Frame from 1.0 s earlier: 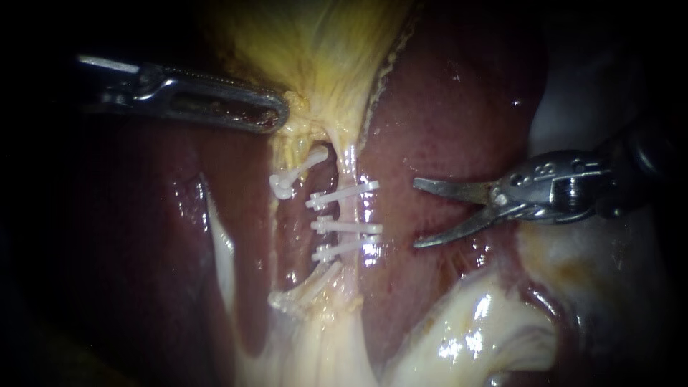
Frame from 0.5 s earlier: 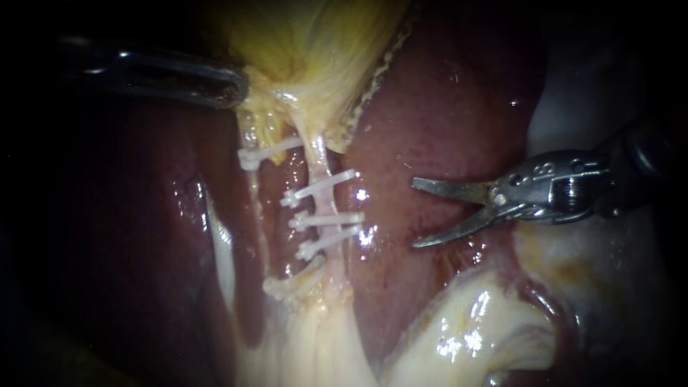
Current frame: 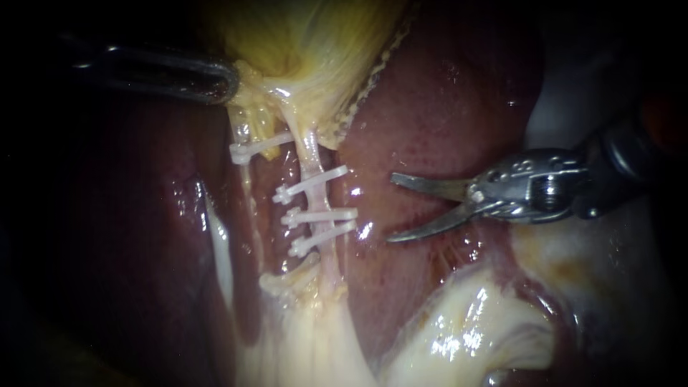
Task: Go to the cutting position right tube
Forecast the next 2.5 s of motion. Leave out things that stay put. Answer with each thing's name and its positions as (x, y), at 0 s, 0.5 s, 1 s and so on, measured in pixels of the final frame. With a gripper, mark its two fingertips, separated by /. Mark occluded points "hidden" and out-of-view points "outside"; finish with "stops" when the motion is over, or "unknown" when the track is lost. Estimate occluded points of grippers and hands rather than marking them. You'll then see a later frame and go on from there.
pale tube with three white clips: (318, 205) (321, 208) (322, 209) (321, 209) (313, 213) (305, 218)
right gripper: (390, 177)/(387, 240) (351, 183)/(346, 234) (314, 189)/(309, 231) (278, 195)/(275, 230) (254, 202)/(254, 241) (237, 207)/(240, 252)

